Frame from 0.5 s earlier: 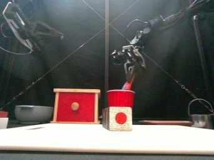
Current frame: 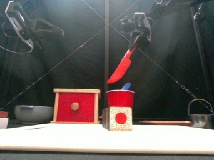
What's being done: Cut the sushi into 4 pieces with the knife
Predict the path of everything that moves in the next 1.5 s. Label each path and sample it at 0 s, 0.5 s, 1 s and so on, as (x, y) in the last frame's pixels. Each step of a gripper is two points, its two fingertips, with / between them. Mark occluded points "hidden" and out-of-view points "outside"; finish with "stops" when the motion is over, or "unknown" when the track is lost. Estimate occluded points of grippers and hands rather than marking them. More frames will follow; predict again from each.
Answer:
red plastic knife: (122, 66) (114, 50) (109, 45) (108, 46)
robot's left gripper: (63, 34)/(61, 30) (65, 36)/(60, 22) (80, 44)/(77, 31) (90, 56)/(90, 48)
robot's right gripper: (129, 48)/(129, 49) (133, 34)/(133, 34) stops

